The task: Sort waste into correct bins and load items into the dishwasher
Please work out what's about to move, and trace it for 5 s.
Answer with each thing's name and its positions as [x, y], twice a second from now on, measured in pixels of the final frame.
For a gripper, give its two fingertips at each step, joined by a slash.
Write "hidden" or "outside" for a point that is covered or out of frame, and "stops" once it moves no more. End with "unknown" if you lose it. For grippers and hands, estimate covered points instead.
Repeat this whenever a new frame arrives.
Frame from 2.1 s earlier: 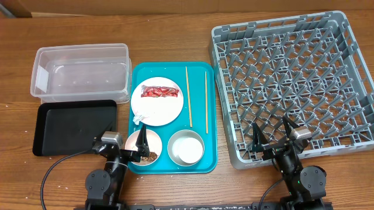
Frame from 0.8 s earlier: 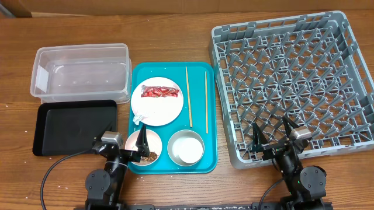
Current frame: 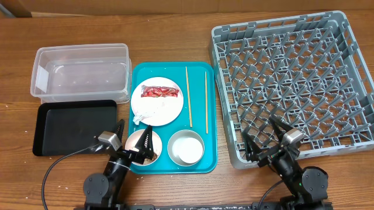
white cup: [190, 150] [190, 150] [190, 150] [189, 150] [188, 151] [188, 138] [187, 108] [186, 90] [205, 87] [236, 110] [250, 142]
robot's left gripper: [124, 121]/[149, 126] [121, 116]/[148, 129] [159, 110]/[178, 110] [181, 146]/[192, 148] [174, 139]/[192, 142] [174, 140]/[186, 142] [172, 106]/[172, 106] [172, 91]/[172, 91] [173, 96]/[177, 89] [147, 97]/[162, 87] [146, 100]/[161, 90]
robot's right gripper: [243, 132]/[268, 117] [248, 139]/[272, 117] [228, 101]/[250, 94] [223, 103]/[243, 96] [223, 103]/[243, 96] [223, 103]/[243, 96] [222, 104]/[240, 98] [191, 103]/[200, 86] [190, 105]/[193, 93] [252, 126]/[270, 129] [239, 137]/[267, 140]

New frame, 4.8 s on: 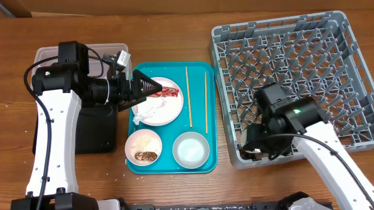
pink bowl: [143, 147] [143, 147] [144, 148] [143, 150] [130, 138] [108, 116] [104, 116] [118, 132] [141, 146] [148, 145] [148, 143]
brown food scrap: [146, 156] [146, 156] [146, 156] [145, 158] [129, 148] [103, 130] hidden hidden [66, 139] [66, 139] hidden
white rice: [145, 147] [145, 147] [145, 147] [144, 150] [130, 146] [107, 136] [98, 136] [91, 133] [88, 129] stops
robot's left gripper: [146, 97]/[161, 87] [149, 114]/[170, 109] [155, 145]/[169, 142] [158, 146]/[163, 145] [139, 124]/[139, 124] [104, 106]/[104, 106] [82, 101]/[82, 101] [120, 120]/[120, 120] [156, 146]/[156, 146] [144, 102]/[166, 98] [150, 108]/[150, 108]
robot's right gripper: [249, 146]/[268, 149] [224, 95]/[250, 98] [221, 95]/[247, 97] stops

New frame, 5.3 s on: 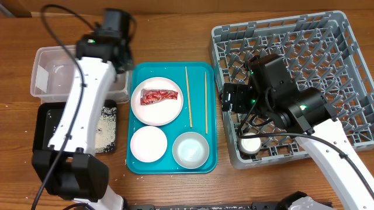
crumpled white napkin: hidden [82, 80] [69, 79] [69, 79] hidden hidden hidden hidden hidden hidden hidden
red wrapper: [158, 96] [158, 96] [157, 103] [128, 85] [107, 75] [101, 78] stops
robot's left gripper: [117, 66]/[117, 66] [134, 71]/[160, 74] [153, 94]/[165, 100] [146, 70]/[147, 70] [98, 77]/[114, 72] [91, 86]/[125, 77] [97, 90]/[130, 80] [97, 90]/[130, 80] [97, 90]/[130, 80] [97, 90]/[130, 80] [100, 90]/[136, 84]

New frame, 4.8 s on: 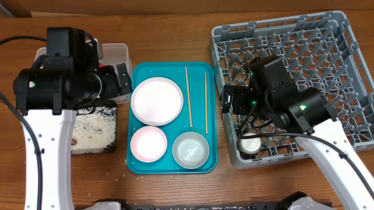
pink bowl: [148, 143] [148, 143] [148, 143] [148, 143] [148, 143] [148, 143] [148, 143] [151, 135] [156, 122] [232, 66] [284, 55]
robot's left gripper: [96, 90]/[130, 81] [88, 77]/[130, 76] [95, 110]/[132, 112] [107, 120]/[139, 122] [113, 123]/[143, 125] stops
robot's right gripper: [220, 99]/[250, 102] [220, 99]/[250, 101] [220, 99]/[250, 101] [220, 99]/[250, 101] [220, 99]/[250, 101] [199, 95]/[227, 98] [158, 133]/[180, 128] [164, 135]/[172, 134] [176, 121]/[176, 121] [266, 60]/[267, 60] [291, 58]/[291, 58]

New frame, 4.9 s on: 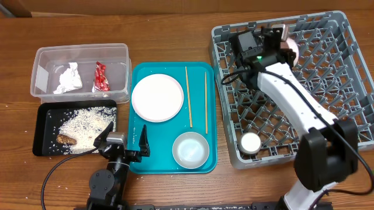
pink bowl: [287, 53] [273, 62] [264, 68] hidden hidden [250, 89] stops
grey bowl: [191, 150] [191, 150] [191, 150] [191, 150] [191, 150] [189, 145] [248, 77] [299, 51] [301, 66] [290, 70] [295, 72]
robot's right gripper: [294, 57]/[294, 57] [285, 63]/[285, 63] [257, 75]/[263, 72] [195, 105]/[211, 103] [200, 139]/[210, 131] [203, 140]/[203, 140] [254, 62]/[254, 62] [321, 64]/[321, 64] [315, 73]/[315, 73] [294, 77]/[295, 77] [309, 75]/[309, 75]

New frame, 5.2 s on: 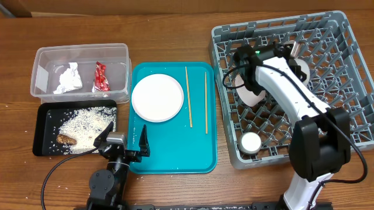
grey bowl: [297, 73] [285, 82] [272, 103] [272, 103] [272, 103] [272, 103] hidden [272, 103] stops
pale pink plate: [157, 98] [157, 98] [157, 98] [157, 98] [157, 102] [173, 81] [220, 37] [254, 29] [253, 39] [247, 44] [247, 44]
robot's right gripper: [305, 78]/[305, 78] [286, 80]/[293, 80] [243, 78]/[258, 78] [171, 91]/[188, 89] [178, 102]/[187, 101] [189, 100]/[189, 100] [266, 39]/[267, 39] [271, 38]/[271, 38] [261, 44]/[273, 43] [188, 77]/[204, 74] [190, 107]/[190, 107]

